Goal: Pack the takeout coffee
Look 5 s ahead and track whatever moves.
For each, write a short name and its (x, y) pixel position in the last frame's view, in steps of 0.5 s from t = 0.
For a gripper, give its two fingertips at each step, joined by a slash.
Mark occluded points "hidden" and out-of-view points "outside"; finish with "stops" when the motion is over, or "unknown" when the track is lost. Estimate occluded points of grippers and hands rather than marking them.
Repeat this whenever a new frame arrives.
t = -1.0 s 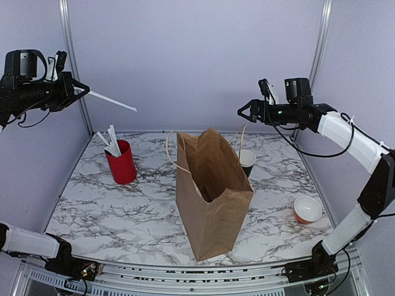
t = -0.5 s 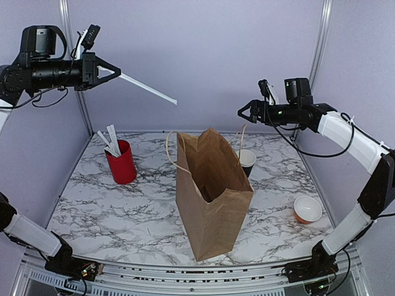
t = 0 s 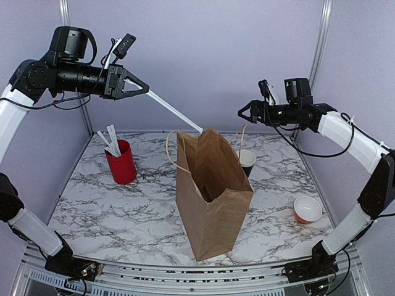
white paper-wrapped straw: (164, 104) (183, 132) (191, 172) (202, 191) (204, 194) stops
robot's left gripper: (148, 89)/(148, 89) (170, 109)/(170, 110) (173, 110)/(178, 112) (164, 104)/(179, 108) (128, 104)/(150, 100) (108, 134)/(132, 129) (104, 174)/(125, 168) (87, 180)/(108, 173) (69, 170)/(92, 163) (64, 176)/(86, 170) (69, 166)/(90, 161)
robot's right gripper: (239, 114)/(254, 117) (239, 114)/(254, 117) (239, 114)/(254, 117) (239, 113)/(255, 117) (247, 115)/(264, 119) (260, 131)/(280, 133) (277, 160)/(299, 160) (296, 171)/(318, 174) (290, 169)/(311, 170) (291, 163)/(312, 165) (291, 163)/(313, 165)

